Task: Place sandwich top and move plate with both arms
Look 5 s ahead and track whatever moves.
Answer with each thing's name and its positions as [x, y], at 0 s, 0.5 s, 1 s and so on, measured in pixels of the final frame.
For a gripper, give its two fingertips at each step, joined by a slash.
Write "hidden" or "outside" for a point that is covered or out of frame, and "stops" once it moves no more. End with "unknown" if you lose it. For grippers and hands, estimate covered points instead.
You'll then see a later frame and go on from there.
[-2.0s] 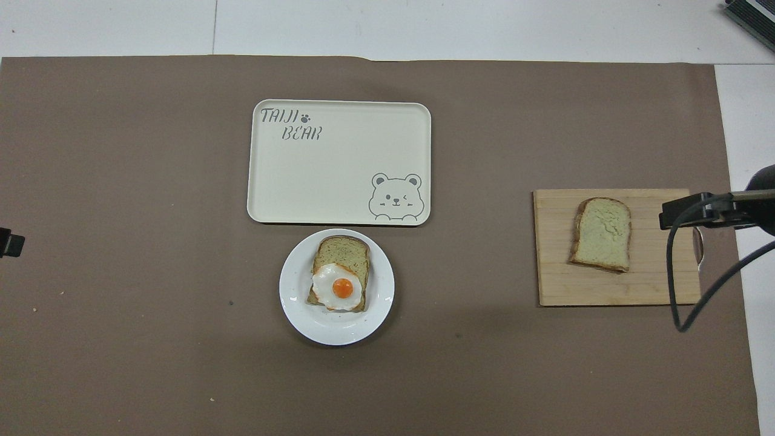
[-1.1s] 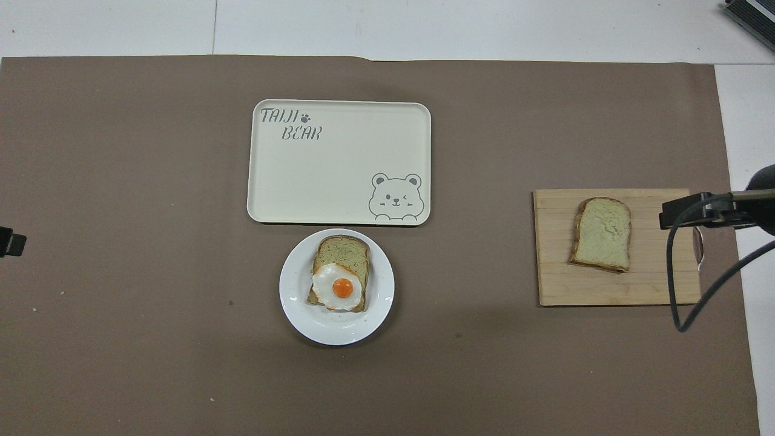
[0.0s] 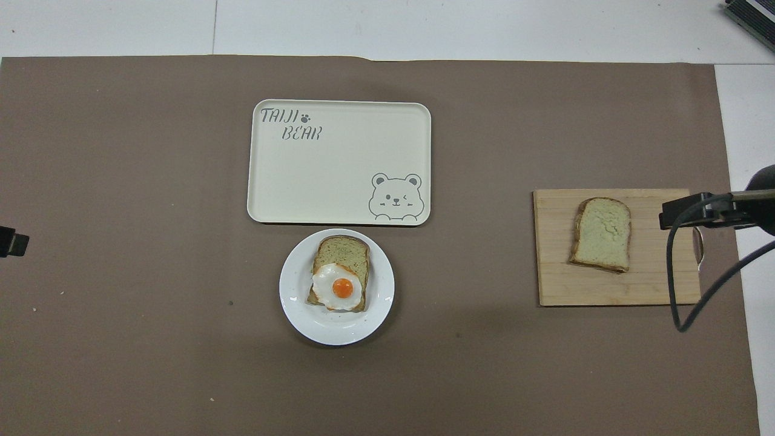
robot's left gripper: [11, 245]/outside [11, 245]/outside [12, 245]/outside [14, 245]/outside [16, 245]/outside [19, 246]/outside [20, 246]/outside [21, 246]/outside [22, 246]/outside [24, 246]/outside [30, 247]/outside
robot's right gripper: [734, 220]/[665, 221] [734, 220]/[665, 221] [734, 220]/[665, 221] [731, 223]/[662, 226] [735, 226]/[667, 229] [766, 228]/[704, 229] [732, 237]/[681, 236] [690, 231]/[647, 230] [655, 239]/[617, 237] [646, 247]/[608, 244] [639, 246]/[608, 242]

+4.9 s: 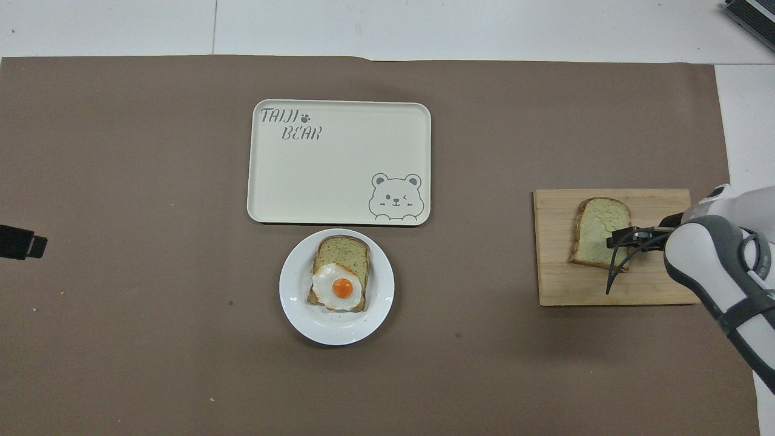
plain bread slice: [602, 235] [604, 235] [603, 234] [611, 232] [629, 235] [641, 246] [612, 258] [544, 269] [488, 274] [408, 276] [342, 290]
robot's left gripper: [30, 247]/outside [30, 247]/outside [30, 247]/outside [13, 245]/outside stops
robot's right gripper: [641, 246]/[607, 242] [623, 243]/[613, 242] [621, 242]/[618, 241] [634, 232]/[631, 232] [657, 229]/[654, 231] [686, 245]/[682, 246] [639, 261]/[635, 261] [576, 270]/[572, 271] [483, 278]/[479, 279] [421, 280]/[417, 281] [360, 298]/[356, 299]

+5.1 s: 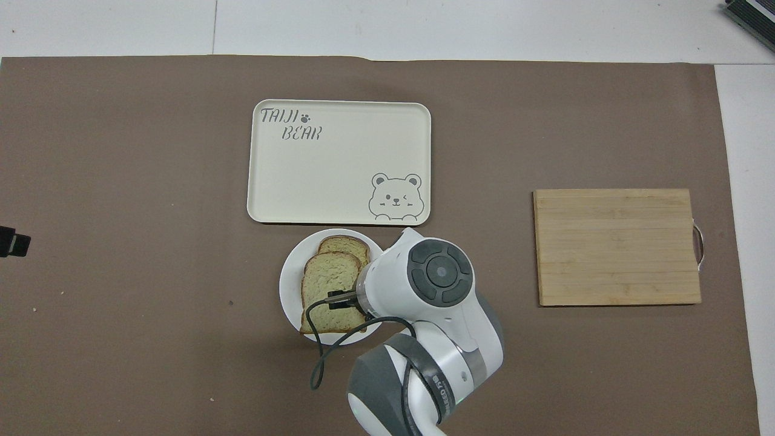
robot's left gripper: [13, 245]/outside [13, 245]/outside [13, 245]/outside [13, 245]/outside [13, 245]/outside [13, 246]/outside [13, 246]/outside [13, 246]/outside [20, 250]/outside [96, 267]/[33, 255] [225, 283]/[182, 278]
robot's right gripper: [356, 299]/[352, 299] [356, 292]/[352, 292] [356, 291]/[352, 291] [376, 278]/[343, 282] [427, 245]/[379, 249] [505, 225]/[451, 224] [548, 212]/[487, 207] [599, 199]/[535, 189] [706, 196]/[640, 172] outside/[735, 196] outside/[735, 217]

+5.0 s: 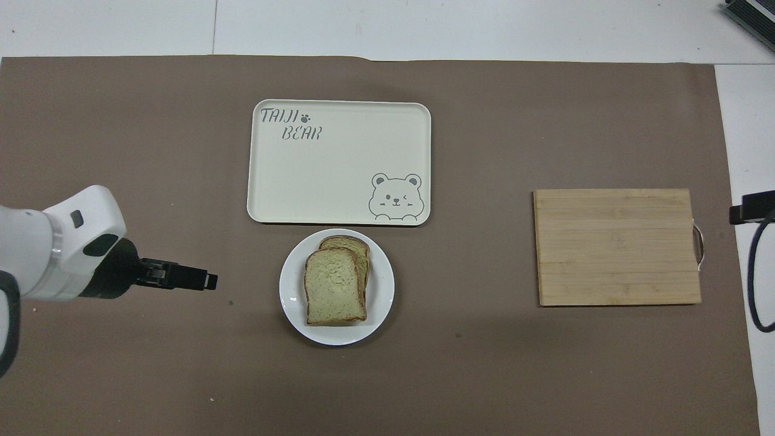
plain bread slice: [334, 287] [334, 287] [334, 287] [335, 286] [330, 270] [313, 205] [322, 157] [333, 151] stops
round white plate: [337, 287] [337, 287] [337, 287] [337, 286] [332, 269] [314, 205] [322, 158] [332, 152] stops
bread slice with fried egg: [339, 274] [339, 274] [339, 274] [340, 273] [335, 257] [315, 193] [322, 147] [333, 141] stops
robot's left gripper: [226, 282]/[183, 278] [269, 294]/[242, 294] [289, 290]/[268, 293] [294, 290]/[288, 291] [281, 275]/[281, 276] [264, 204]/[263, 205] [287, 166]/[286, 167] [301, 165]/[288, 172] [275, 133]/[249, 144] [255, 129]/[219, 128] [159, 167]/[108, 145]
robot's right gripper: outside/[734, 217] outside/[724, 219] outside/[718, 219] outside/[718, 219] outside/[717, 219] outside/[725, 219] outside/[715, 220] outside/[715, 221] outside/[716, 234] [774, 223]/[707, 217] [767, 218]/[699, 215]

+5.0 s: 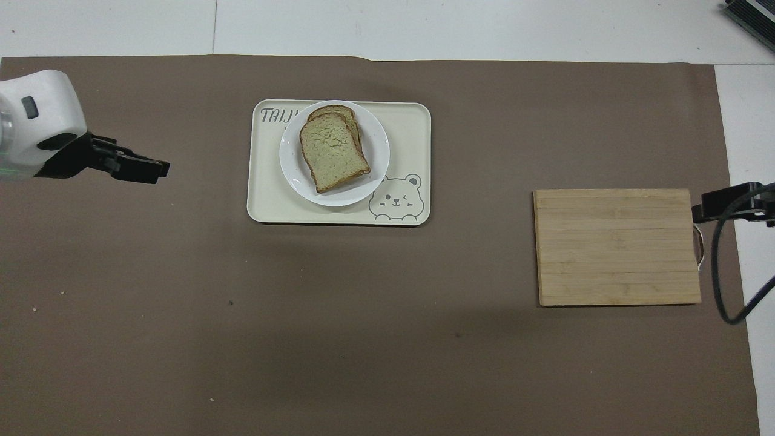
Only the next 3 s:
robot's left gripper: [158, 167]/[106, 144] [54, 230]/outside [11, 238]/outside [12, 235]/outside [12, 256]/outside [13, 231]/outside [18, 233]/outside

